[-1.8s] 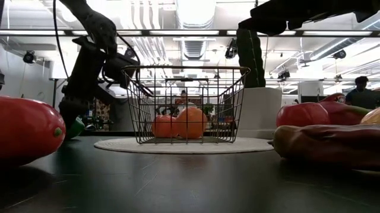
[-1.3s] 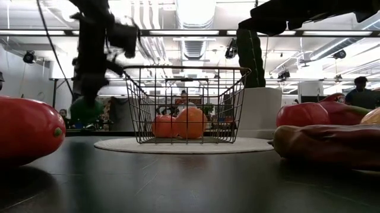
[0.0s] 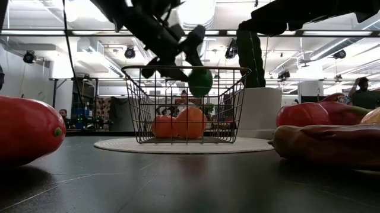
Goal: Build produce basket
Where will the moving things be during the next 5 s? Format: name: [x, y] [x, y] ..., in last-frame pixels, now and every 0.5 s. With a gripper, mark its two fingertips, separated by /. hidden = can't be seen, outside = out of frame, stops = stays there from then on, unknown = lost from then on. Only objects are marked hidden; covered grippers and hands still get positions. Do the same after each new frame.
green fruit: [200, 82] [199, 101] [195, 124] [198, 124] [201, 125] stops
large red pomegranate: [303, 123] [303, 123] [303, 123] [303, 123] [303, 123] [303, 123] [303, 123] [303, 122] [302, 118] [302, 114] [279, 62]
left gripper: [191, 81]/[204, 71] [188, 98]/[203, 89] [194, 99]/[211, 89] [194, 65]/[202, 56] [194, 30]/[193, 24] [186, 9]/[182, 4] [170, 8]/[169, 4] [162, 10]/[161, 5] [159, 16]/[159, 9] [157, 22]/[156, 13] [153, 16]/[152, 8]
right gripper: [239, 27]/[251, 14] [239, 25]/[251, 12] [239, 25]/[251, 12] [241, 31]/[251, 11] [244, 37]/[251, 10] [266, 52]/[264, 25] [309, 76]/[296, 66] [323, 89]/[310, 92] [317, 95]/[305, 94] [310, 101]/[300, 95] [285, 47]/[287, 46]

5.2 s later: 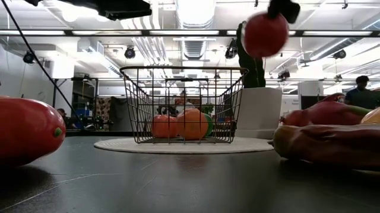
large red pomegranate: [265, 35] [246, 19] [229, 23] [214, 30] [200, 38] [182, 64] [170, 86] [164, 101] [164, 112] [164, 121] [164, 121]
orange: [192, 124] [192, 124] [192, 124] [192, 124] [192, 124] [192, 124] [192, 124] [192, 124] [197, 124] [201, 124] [201, 124]
left gripper: [151, 13]/[150, 5] [149, 15]/[147, 8] [149, 16]/[147, 9] [149, 16]/[147, 9] [149, 16]/[147, 9] [149, 16]/[147, 9] [149, 16]/[147, 9] [149, 15]/[147, 8] [148, 17]/[147, 7] [151, 20]/[150, 7] [165, 27]/[168, 12]
right gripper: [271, 18]/[280, 20] [248, 1]/[260, 7] [232, 6]/[242, 11] [215, 14]/[227, 19] [198, 23]/[213, 30] [180, 53]/[194, 60] [167, 79]/[181, 82] [160, 93]/[173, 96] [172, 75]/[175, 70] [187, 56]/[184, 44] [212, 36]/[217, 24]

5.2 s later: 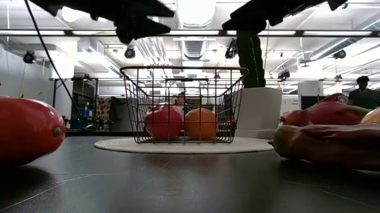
bunch of red grapes: hidden hidden hidden hidden hidden [64, 117] [98, 87] [166, 50] [189, 64] [186, 84] [187, 91]
left gripper: [170, 30]/[175, 14] [118, 63]/[125, 49] [30, 102]/[49, 108] [28, 125]/[52, 128] [37, 133]/[52, 131] [55, 121]/[63, 118] [98, 80]/[104, 75] [167, 41]/[168, 36] [191, 56]/[191, 48] [187, 75]/[189, 67] outside
right gripper: [223, 27]/[230, 15] [228, 26]/[233, 19] [229, 28]/[233, 23] [229, 28]/[233, 23] [230, 30]/[233, 25] [230, 32]/[234, 27] [231, 33]/[234, 28] [234, 34]/[237, 30] [242, 34]/[245, 30] [246, 33]/[249, 29] [250, 36]/[253, 31]

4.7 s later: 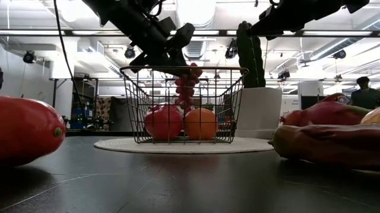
bunch of red grapes: [188, 86] [187, 95] [187, 103] [186, 110] stops
pink dragon fruit: [334, 120] [334, 120] [334, 120] [334, 120] [334, 120] [334, 120] [328, 121] [318, 123] [315, 121] [303, 121] [290, 121]
left gripper: [188, 76]/[189, 69] outside outside outside outside outside [158, 12]/[158, 8] [157, 13]/[158, 8] [157, 11]/[158, 7] stops
right gripper: [246, 33]/[249, 29] [253, 39]/[256, 33] [260, 44]/[262, 36] [270, 53]/[271, 44] [291, 77]/[294, 69] [312, 101]/[317, 95] [327, 120]/[331, 114] [330, 125]/[328, 117] [318, 109]/[320, 105] [313, 120]/[314, 115] [305, 123]/[306, 119]

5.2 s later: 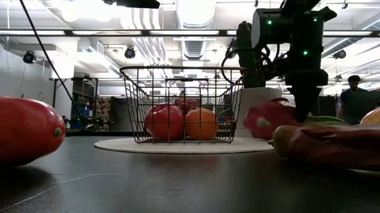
pink dragon fruit: [284, 121] [277, 91] [250, 68] [222, 46] [210, 56] [196, 96] [194, 105] stops
left gripper: [159, 8]/[159, 4] [160, 1]/[159, 0] outside outside outside outside outside outside outside [186, 21]/[192, 9] [194, 34]/[199, 24]
right gripper: [300, 122]/[302, 119] [295, 92]/[299, 88] [264, 59]/[269, 58] [232, 27]/[239, 28] [212, 33]/[223, 36] [205, 22]/[218, 31] [224, 12]/[232, 20] [249, 6]/[252, 10] [242, 13]/[245, 16] [246, 13]/[247, 19] [247, 16]/[249, 21]

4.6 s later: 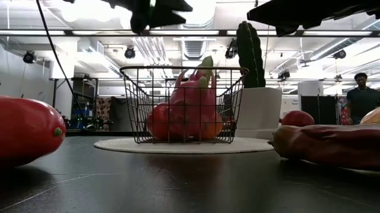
left gripper: [186, 21]/[192, 9] [196, 37]/[200, 28] [206, 52]/[208, 47] [203, 40]/[204, 36] [189, 9]/[190, 4] outside outside outside outside outside outside
right gripper: [246, 13]/[248, 19] [247, 16]/[249, 22] [248, 20]/[250, 25] [248, 24]/[250, 29] [247, 31]/[251, 39] [257, 47]/[263, 55] [279, 69]/[285, 71] [300, 92]/[308, 87] [296, 108]/[299, 105] [297, 115]/[299, 112] [301, 116]/[302, 112]

